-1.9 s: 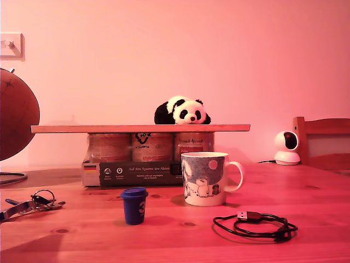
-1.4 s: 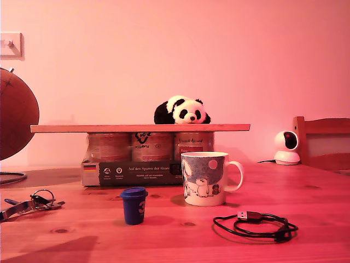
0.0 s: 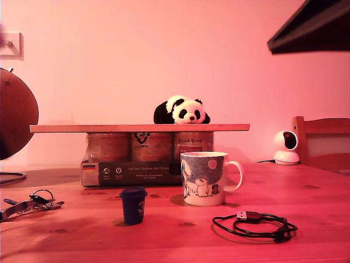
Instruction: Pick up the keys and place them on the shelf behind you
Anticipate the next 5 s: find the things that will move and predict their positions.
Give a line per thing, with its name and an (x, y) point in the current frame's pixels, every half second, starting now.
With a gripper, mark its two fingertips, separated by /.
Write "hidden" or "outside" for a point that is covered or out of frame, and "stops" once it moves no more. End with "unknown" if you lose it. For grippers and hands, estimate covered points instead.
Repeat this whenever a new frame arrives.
bunch of keys: (31, 205) (31, 205) (31, 205) (31, 206) (39, 191) (56, 145) (66, 101) (70, 105) (75, 149) (80, 193) (82, 196)
left gripper: outside outside (42, 209)/(49, 203) (46, 200)/(52, 196) (48, 172)/(52, 170) (51, 118)/(55, 115) (65, 77)/(69, 75) (72, 82)/(75, 79) (75, 86)/(78, 83) (70, 94)/(75, 91) (68, 113)/(78, 111)
right gripper: (272, 53)/(268, 44) (270, 64)/(266, 54) (268, 74)/(264, 65) (268, 76)/(263, 67) (268, 76)/(263, 66) (266, 70)/(262, 62) (259, 47)/(256, 40) (256, 23)/(253, 16) (254, 9)/(251, 2) (254, 9)/(251, 2) (254, 16)/(251, 9)

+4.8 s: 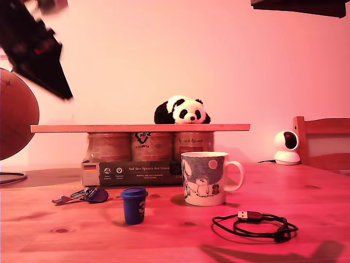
bunch of keys: (82, 196) (82, 196) (82, 196) (81, 196) (80, 196) (80, 196) (80, 196) (80, 196) (80, 196) (73, 195) (75, 178)
left gripper: (66, 100)/(73, 98) (71, 132)/(85, 130) (76, 165)/(97, 163) (85, 188)/(110, 188) (90, 190)/(110, 191) (90, 186)/(105, 187) (91, 186)/(105, 186) (93, 193)/(103, 192) (94, 195)/(101, 195) (88, 184)/(94, 184) (88, 158)/(93, 157)
right gripper: (254, 9)/(251, 2) (254, 27)/(252, 20) (255, 46)/(252, 39) (254, 56)/(251, 47) stops

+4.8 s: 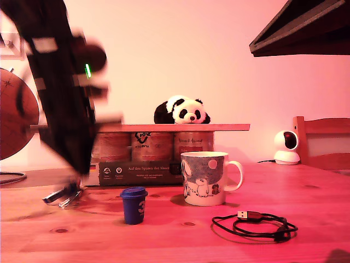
bunch of keys: (66, 193) (89, 155) (117, 107) (122, 78) (116, 98) (105, 119) (106, 121) stops
left gripper: (82, 175)/(87, 174) (96, 131)/(100, 130) (115, 83)/(119, 81) (120, 57)/(123, 56) (115, 83)/(118, 80) (98, 113)/(102, 111) (97, 117)/(108, 114) (98, 85)/(103, 83) (87, 71)/(90, 69) (90, 17)/(94, 15) (75, 26)/(78, 23)
right gripper: (254, 56)/(249, 47) (254, 56)/(249, 47) (254, 56)/(249, 47) (254, 57)/(249, 47) (254, 58)/(250, 48) (256, 62)/(252, 53) (256, 62)/(252, 53) (256, 63)/(252, 53) (260, 65)/(255, 56) (262, 52)/(259, 44) (278, 38)/(275, 31)

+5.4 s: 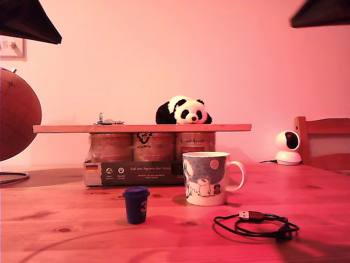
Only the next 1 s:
left gripper: (59, 44)/(61, 40) (52, 42)/(55, 37) (16, 44)/(18, 39)
right gripper: (293, 28)/(290, 20) (337, 38)/(335, 32) (337, 45)/(336, 39)

